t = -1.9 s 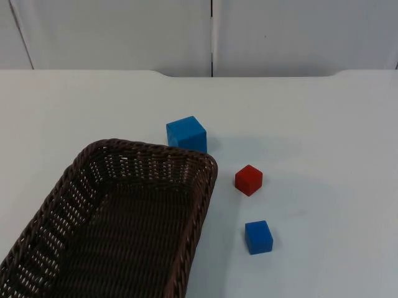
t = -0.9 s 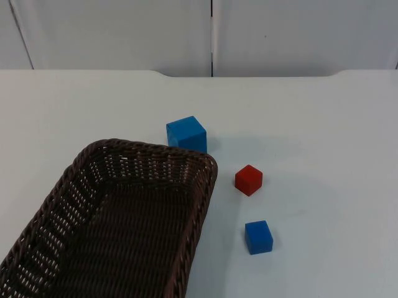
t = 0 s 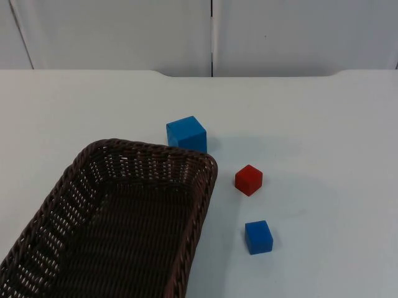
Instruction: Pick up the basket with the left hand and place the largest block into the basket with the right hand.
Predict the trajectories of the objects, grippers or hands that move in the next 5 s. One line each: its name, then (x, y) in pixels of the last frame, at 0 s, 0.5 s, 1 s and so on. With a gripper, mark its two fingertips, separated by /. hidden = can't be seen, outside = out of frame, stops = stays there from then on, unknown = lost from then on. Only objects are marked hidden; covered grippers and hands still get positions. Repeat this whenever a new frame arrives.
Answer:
dark brown wicker basket: (112, 230) (112, 230) (112, 230) (112, 230) (112, 230) (112, 230) (112, 230) (112, 230) (119, 206) (126, 182) (132, 169)
robot's left gripper: outside outside/(8, 126) outside/(54, 144) (13, 169)/(76, 162) (27, 186)/(86, 174) (34, 217)/(91, 210) (38, 243)/(93, 238) (50, 255)/(83, 252) (73, 250)/(81, 248) (78, 184)/(86, 182) (83, 175)/(91, 171)

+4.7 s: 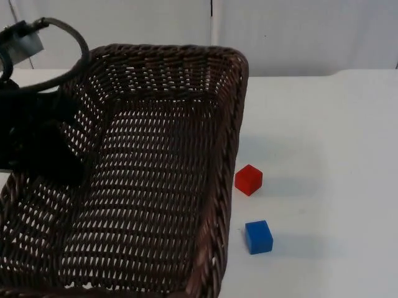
dark brown wicker basket: (129, 173) (134, 166) (95, 196) (95, 196) (81, 188) (64, 179) (61, 178) stops
robot's left gripper: (79, 181)/(87, 178) (84, 178)/(92, 175) (35, 211)/(45, 208) (35, 211)/(44, 208) (32, 210)/(42, 206) outside/(0, 188) outside stops

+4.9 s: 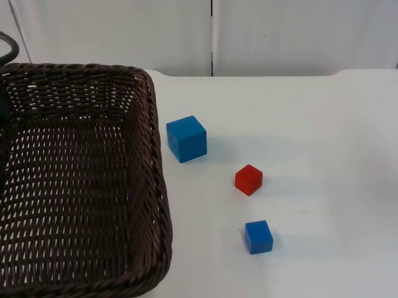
large blue cube: (187, 139) (187, 139) (187, 139) (187, 139) (187, 139) (187, 139) (187, 139) (187, 139) (191, 136) (199, 107) (236, 58)
robot's right gripper: outside (389, 97)/outside (262, 116)/(311, 98) (209, 124)/(256, 104) (184, 118)/(232, 105) (166, 139)/(210, 128) (164, 141)/(206, 130) (168, 147)/(210, 136) (174, 144)/(205, 136) (179, 116)/(202, 109) (226, 63)/(250, 55)

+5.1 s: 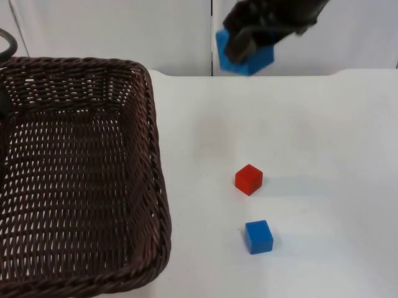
large blue cube: (245, 48) (196, 32) (147, 16) (104, 13) (79, 75) (72, 138) (93, 154) (99, 153) (101, 152) (99, 143) (101, 145)
robot's left gripper: outside outside outside outside outside/(0, 187) outside/(0, 187) outside/(0, 187) outside/(0, 187) outside/(0, 186) outside/(1, 178) outside/(3, 178)
robot's right gripper: (229, 53)/(253, 45) outside (132, 5)/outside outside (47, 96)/(84, 83) (40, 132)/(74, 114) (34, 111)/(85, 80) outside outside outside outside

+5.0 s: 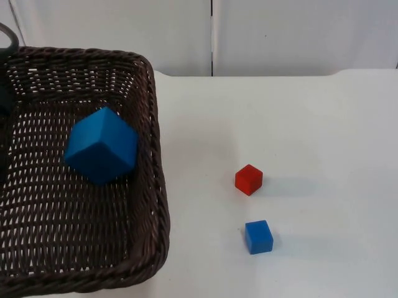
dark brown wicker basket: (60, 168) (88, 175) (120, 172) (134, 178) (136, 177) stops
large blue cube: (101, 145) (128, 154) (155, 154) (169, 162) (169, 161) (164, 164) (150, 169) stops
robot's left gripper: outside/(3, 178) (40, 196)/(48, 191) (76, 183)/(83, 180) (94, 188)/(101, 185) (95, 187)/(101, 184) (86, 191)/(118, 174) (69, 141)/(105, 126) (48, 75)/(89, 58) outside outside outside

